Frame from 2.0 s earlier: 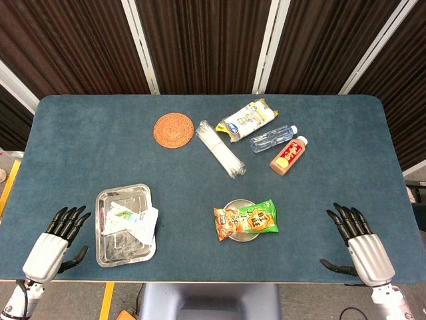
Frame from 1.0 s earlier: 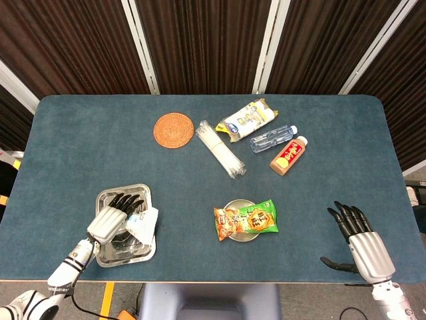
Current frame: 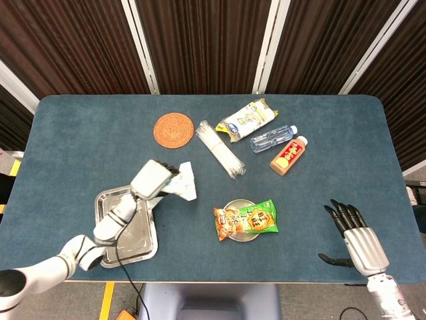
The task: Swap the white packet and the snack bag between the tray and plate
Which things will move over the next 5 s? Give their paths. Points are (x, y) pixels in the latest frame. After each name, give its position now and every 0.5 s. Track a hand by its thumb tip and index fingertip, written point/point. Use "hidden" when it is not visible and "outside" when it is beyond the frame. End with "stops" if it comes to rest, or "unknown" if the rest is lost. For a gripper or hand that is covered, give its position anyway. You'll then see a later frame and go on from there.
white packet: (172, 184) (210, 179) (212, 183) stops
green and orange snack bag: (246, 220) (246, 220) (246, 220) (246, 220) (246, 220) (246, 220) (245, 221) (248, 223) (249, 219) (208, 236) (180, 242)
round metal plate: (242, 220) (242, 220) (242, 220) (242, 220) (242, 220) (242, 220) (242, 220) (241, 225) (242, 237) stops
left robot hand: (168, 193)/(179, 172) (206, 184)/(220, 162) (202, 190)/(217, 164) (152, 219)/(171, 186) (104, 245)/(112, 213) (95, 247)/(100, 215) (93, 245)/(99, 212) (91, 243)/(95, 210) (90, 243)/(95, 209) (88, 243)/(93, 210) (85, 241)/(88, 207)
right robot hand: (318, 255)/(324, 206) (322, 246)/(329, 198) (319, 250)/(326, 201) (302, 261)/(301, 212) (269, 245)/(262, 200) (252, 243)/(242, 202) (248, 234)/(244, 205) (250, 233)/(247, 206) (247, 229)/(250, 205) (210, 246)/(206, 222) (181, 248)/(168, 217)

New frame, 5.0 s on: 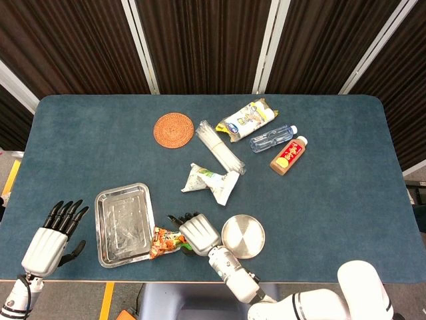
white packet: (212, 183) (212, 183) (212, 183) (212, 183) (213, 188) (215, 193) (223, 192) (241, 209) (256, 236) stops
left robot hand: (85, 241)/(88, 207) (82, 239)/(85, 204) (81, 235)/(83, 201) (80, 233)/(81, 198) (79, 233)/(81, 198) (79, 233)/(81, 199) (81, 235)/(84, 201) (85, 238)/(89, 204) (88, 241)/(94, 208) (88, 242)/(94, 209) (100, 251)/(108, 218)
right robot hand: (181, 248)/(168, 217) (193, 235)/(181, 194) (195, 202)/(191, 162) (194, 198)/(193, 161) (196, 195)/(196, 167) (199, 190)/(201, 167) (206, 187)/(210, 163) (225, 204)/(227, 179) (240, 234)/(238, 206) (243, 241)/(231, 199) (269, 240)/(265, 193)

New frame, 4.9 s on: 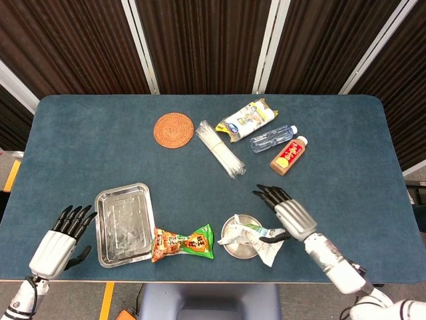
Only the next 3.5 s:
green and orange snack bag: (183, 243) (183, 243) (183, 243) (182, 243) (176, 241) (164, 232) (133, 220) (126, 218)
left robot hand: (91, 246)/(97, 213) (138, 271)/(155, 241) (174, 267)/(195, 239) (182, 256)/(197, 235) (180, 247)/(190, 230) (167, 235)/(175, 219) (137, 223)/(143, 206) (131, 233)/(141, 205)
right robot hand: (260, 239)/(253, 192) (308, 247)/(313, 198) (316, 247)/(324, 195) (315, 249)/(320, 198) (313, 250)/(317, 200) (311, 252)/(314, 202) (308, 255)/(309, 205) (308, 257)/(310, 206)

